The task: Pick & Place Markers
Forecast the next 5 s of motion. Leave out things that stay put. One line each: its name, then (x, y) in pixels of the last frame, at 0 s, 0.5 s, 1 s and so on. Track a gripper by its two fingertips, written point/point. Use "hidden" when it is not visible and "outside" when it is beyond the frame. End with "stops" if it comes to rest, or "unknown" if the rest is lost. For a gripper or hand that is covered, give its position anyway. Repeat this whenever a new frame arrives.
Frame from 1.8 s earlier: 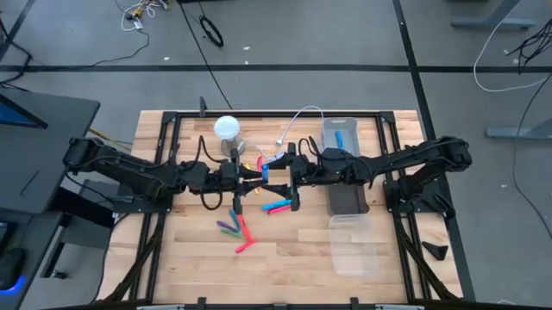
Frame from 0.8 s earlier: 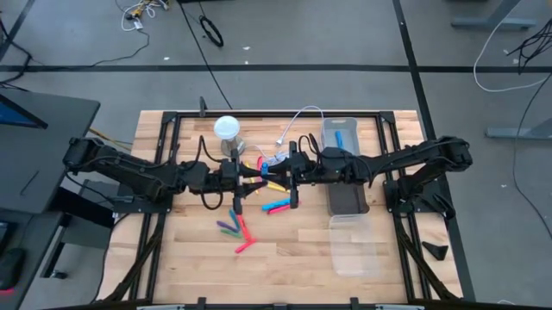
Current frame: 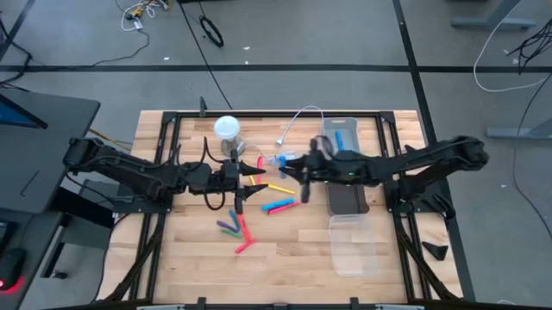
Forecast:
blue marker: (282, 167) (316, 161) (334, 159) (343, 140) (347, 119) (347, 118) (346, 133) (347, 142) stops
robot's right gripper: (281, 168)/(281, 165) (314, 159)/(315, 157) (335, 154)/(336, 153) (338, 134)/(340, 133) (344, 115)/(346, 114) (338, 113)/(340, 113) (341, 131)/(343, 131) (345, 136)/(347, 136) (345, 139)/(347, 139) (343, 139)/(346, 138) (339, 137)/(347, 136)

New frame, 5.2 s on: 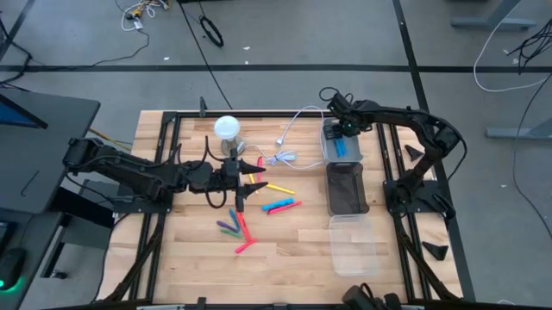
robot's left gripper: (266, 170)/(268, 183) (266, 170)/(268, 183) (266, 170)/(268, 183) (266, 170)/(268, 183) (264, 186)/(265, 198) (251, 201)/(251, 212) (235, 193)/(232, 205) (233, 196)/(224, 206) (239, 201)/(229, 208) (244, 208)/(234, 214) (245, 213)/(235, 219)
robot's right gripper: (339, 134)/(346, 133) (340, 116)/(347, 114) (327, 136)/(335, 131) (318, 163)/(324, 155) (313, 175)/(316, 165) stops

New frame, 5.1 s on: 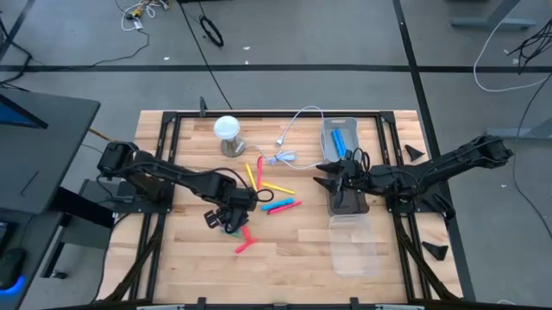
red marker: (243, 225) (243, 225) (243, 225) (247, 221) (259, 215) (273, 208) (274, 191) (278, 177) (286, 168) stops
robot's left gripper: (244, 213)/(234, 219) (244, 213)/(235, 218) (243, 215)/(235, 220) (242, 215)/(238, 218) (256, 211)/(253, 214) (275, 207)/(273, 211) (277, 193)/(277, 198) (279, 180)/(279, 184) (287, 171)/(288, 175) stops
robot's right gripper: (313, 178)/(316, 168) (313, 178)/(316, 168) (313, 178)/(316, 168) (313, 178)/(316, 168) (313, 178)/(316, 168) (313, 177)/(316, 166) (313, 177)/(316, 167) (312, 178)/(315, 167) (299, 175)/(301, 163) (282, 174)/(284, 162) (283, 172)/(284, 167)

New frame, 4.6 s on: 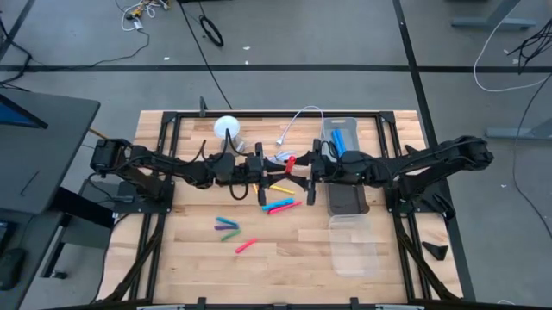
red marker: (289, 166) (289, 166) (293, 164) (300, 160) (321, 144) (329, 137) (337, 132) (344, 128) (350, 125) (350, 133) (352, 139)
robot's right gripper: (282, 175)/(284, 163) (283, 172)/(283, 167) (285, 169)/(285, 166) (295, 166)/(295, 162) (315, 148)/(317, 145) (324, 141)/(326, 139) (329, 129)/(331, 128) (338, 121)/(341, 120) (348, 126)/(350, 126) (348, 137)/(351, 136) (349, 141)/(351, 141)

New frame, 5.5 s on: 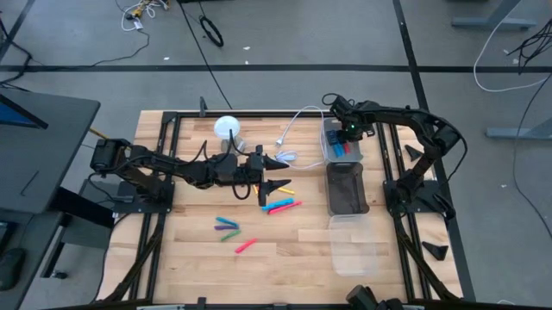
robot's left gripper: (289, 167)/(290, 181) (289, 166)/(290, 180) (289, 166)/(290, 180) (289, 165)/(290, 179) (288, 168)/(290, 182) (282, 169)/(284, 183) (262, 174)/(265, 187) (246, 190)/(249, 202) (228, 200)/(232, 213) (221, 202)/(224, 215) (222, 203)/(223, 214)
robot's right gripper: (342, 143)/(348, 141) (335, 137)/(342, 135) (325, 126)/(332, 122) (306, 159)/(309, 152) (303, 174)/(304, 166) stops

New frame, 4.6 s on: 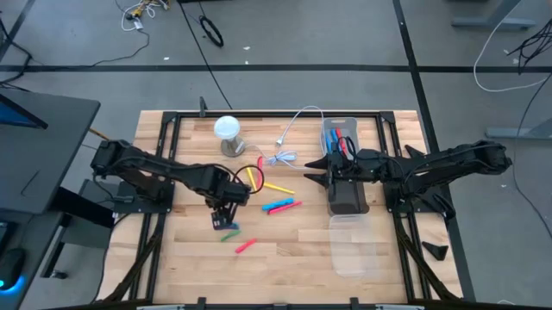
teal clay stick: (226, 221) (226, 221) hidden hidden hidden hidden hidden hidden hidden hidden (285, 184)
robot's left gripper: (220, 202)/(223, 215) (224, 203)/(225, 214) (227, 212)/(227, 223) (229, 214)/(228, 224) (229, 217)/(229, 225) (231, 217)/(231, 219) (244, 205)/(244, 207) (255, 202)/(255, 204) (270, 195)/(271, 197) (279, 189)/(279, 191) (281, 182)/(281, 184)

